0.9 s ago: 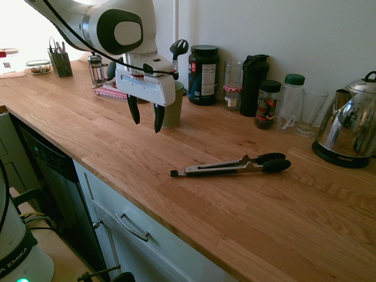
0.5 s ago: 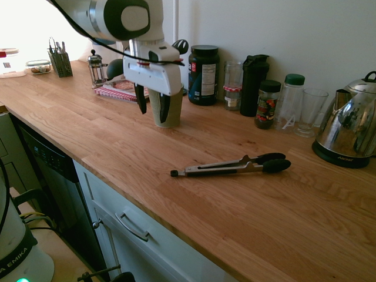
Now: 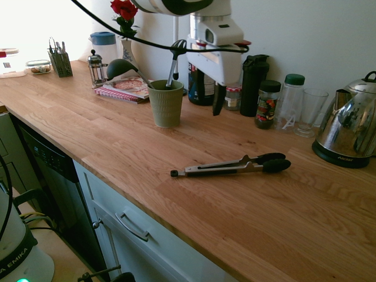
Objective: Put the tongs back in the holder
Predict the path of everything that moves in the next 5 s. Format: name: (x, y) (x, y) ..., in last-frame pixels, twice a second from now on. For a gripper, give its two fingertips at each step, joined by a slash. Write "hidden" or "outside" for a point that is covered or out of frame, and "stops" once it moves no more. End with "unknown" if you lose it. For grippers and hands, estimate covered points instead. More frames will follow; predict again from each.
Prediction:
metal tongs with black tips: (236, 166) (236, 166) (235, 164) (234, 163) (232, 161) (232, 157) (235, 135) (223, 57) (190, 16) (178, 33) (175, 58)
gripper: (212, 111)/(198, 99) (245, 148)/(233, 132) (248, 160)/(236, 144) (247, 159)/(238, 146) (247, 161)/(240, 151) (244, 156)/(243, 155) (243, 125)/(243, 125) (229, 59)/(229, 59) outside (174, 24)/(174, 24) (172, 50)/(172, 50)

